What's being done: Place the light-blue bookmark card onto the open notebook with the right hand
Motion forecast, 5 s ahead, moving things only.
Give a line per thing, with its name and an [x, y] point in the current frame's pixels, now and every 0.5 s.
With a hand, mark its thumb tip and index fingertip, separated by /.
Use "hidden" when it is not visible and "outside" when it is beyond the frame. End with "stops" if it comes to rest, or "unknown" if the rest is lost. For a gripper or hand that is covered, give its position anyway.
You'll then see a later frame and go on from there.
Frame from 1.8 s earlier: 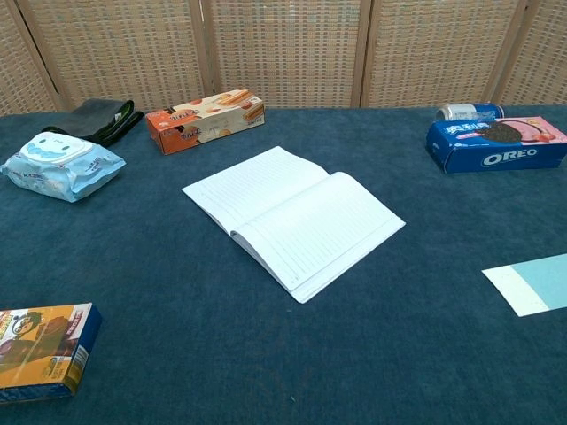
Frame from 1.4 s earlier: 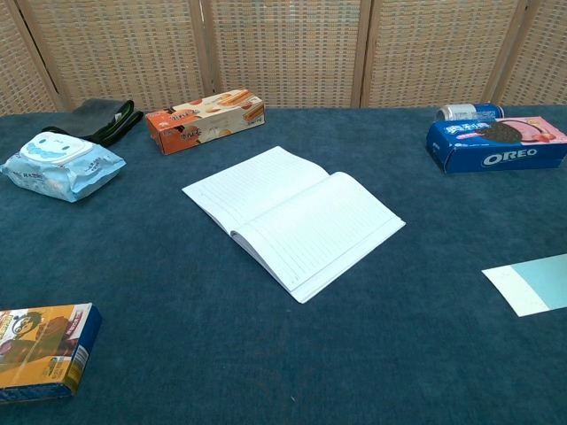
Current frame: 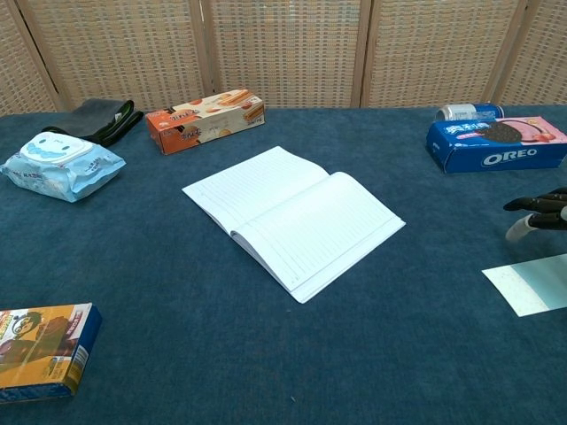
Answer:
light-blue bookmark card with tassel: [564, 282] [564, 282] [565, 284] [565, 285] [565, 278] [560, 253] [527, 184] [427, 98] [315, 82] [286, 137] [278, 163]
five-fingered robot hand: [565, 297]/[509, 239] [565, 305]/[506, 243] [565, 313]/[520, 265] [565, 313]/[524, 268] [565, 306]/[521, 262] [562, 281]/[511, 236] [531, 211]/[478, 169] [431, 123]/[383, 86] [316, 106]/[274, 76] [286, 159]/[248, 137] [281, 181]/[238, 160]

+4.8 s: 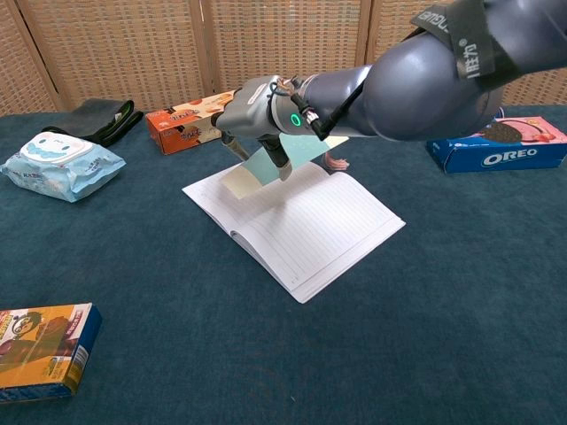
light-blue bookmark card with tassel: [283, 158] [270, 170] [261, 183] [261, 183] [261, 183] [262, 185] [266, 187] [271, 192] stops
five-fingered robot hand: [283, 178]/[247, 159] [278, 186]/[224, 160] [259, 163]/[211, 133] [265, 148]/[231, 153] [261, 171]/[231, 176] [266, 184]/[236, 191] [272, 183]/[243, 195] [273, 185]/[248, 201] [275, 183]/[249, 198] [272, 170]/[243, 183] [263, 122]/[223, 121]

